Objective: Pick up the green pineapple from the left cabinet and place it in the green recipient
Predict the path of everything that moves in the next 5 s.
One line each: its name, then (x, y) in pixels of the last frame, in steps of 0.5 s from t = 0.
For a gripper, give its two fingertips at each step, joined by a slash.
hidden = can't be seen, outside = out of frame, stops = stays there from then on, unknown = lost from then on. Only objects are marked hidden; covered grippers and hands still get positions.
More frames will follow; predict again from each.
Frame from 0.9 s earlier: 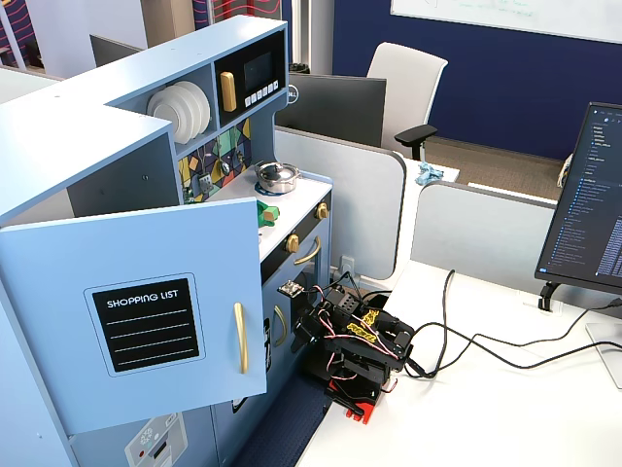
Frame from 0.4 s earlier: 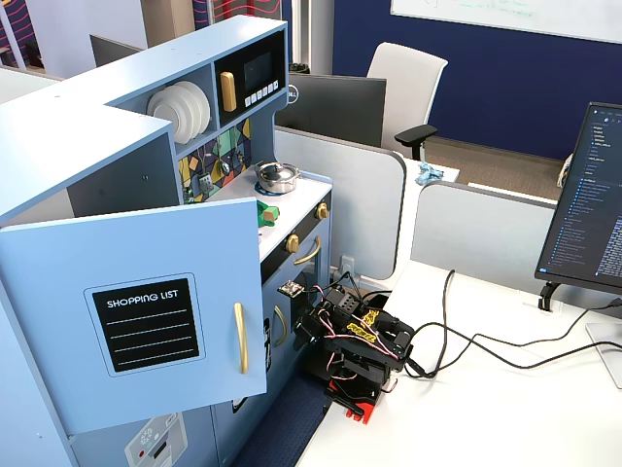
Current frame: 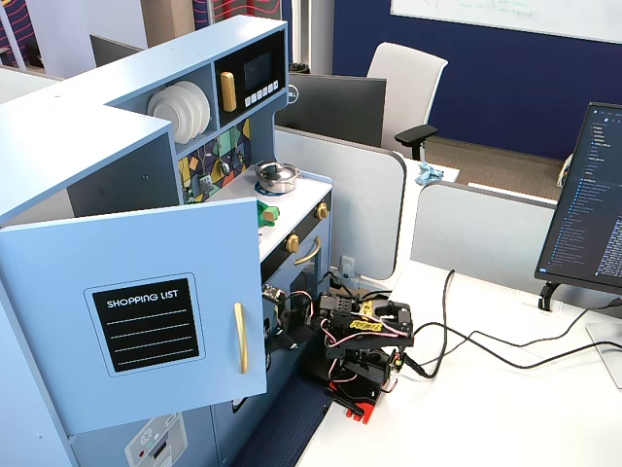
green toy pineapple: hidden hidden hidden hidden hidden hidden hidden hidden (247, 229) (225, 180) (205, 186)
black robot gripper: (259, 360)/(258, 353) (239, 345)/(238, 335) (210, 337)/(210, 317) (181, 339)/(182, 314) (161, 336)/(162, 313) (155, 331)/(156, 315) (164, 322)/(166, 307) (209, 284)/(211, 266) (240, 243)/(245, 223) (215, 187)/(229, 175) (193, 193)/(209, 181)

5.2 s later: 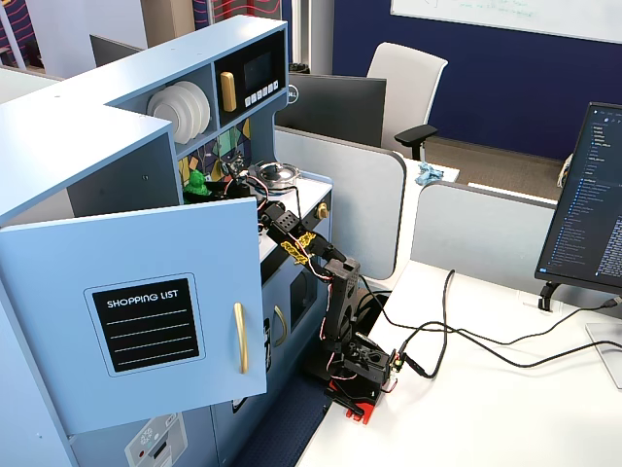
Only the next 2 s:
black robot gripper: (185, 196)/(201, 184) (186, 201)/(198, 184) (257, 284)/(264, 274) (294, 337)/(297, 331) (277, 345)/(281, 337)

